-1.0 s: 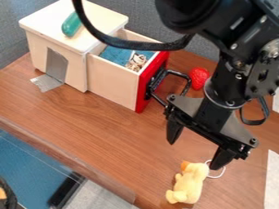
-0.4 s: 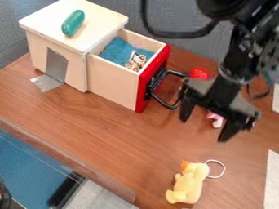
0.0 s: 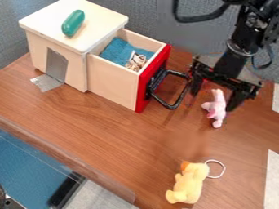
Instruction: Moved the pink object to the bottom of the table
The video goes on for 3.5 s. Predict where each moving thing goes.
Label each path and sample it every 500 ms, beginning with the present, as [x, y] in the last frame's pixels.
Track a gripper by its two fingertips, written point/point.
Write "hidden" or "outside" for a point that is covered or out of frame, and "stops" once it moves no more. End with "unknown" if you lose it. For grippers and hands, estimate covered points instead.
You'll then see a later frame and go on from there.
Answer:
pink plush pig: [216, 108] [216, 108] [214, 109] [212, 96] [182, 106] [125, 138] [108, 154] [117, 152]
black robot gripper: [193, 96]/[228, 111] [201, 95]/[229, 108] [199, 113]/[221, 121] [199, 99]/[220, 107] [168, 107]/[192, 117] [113, 138]/[136, 148] [98, 154]/[116, 165] [100, 140]/[134, 153]

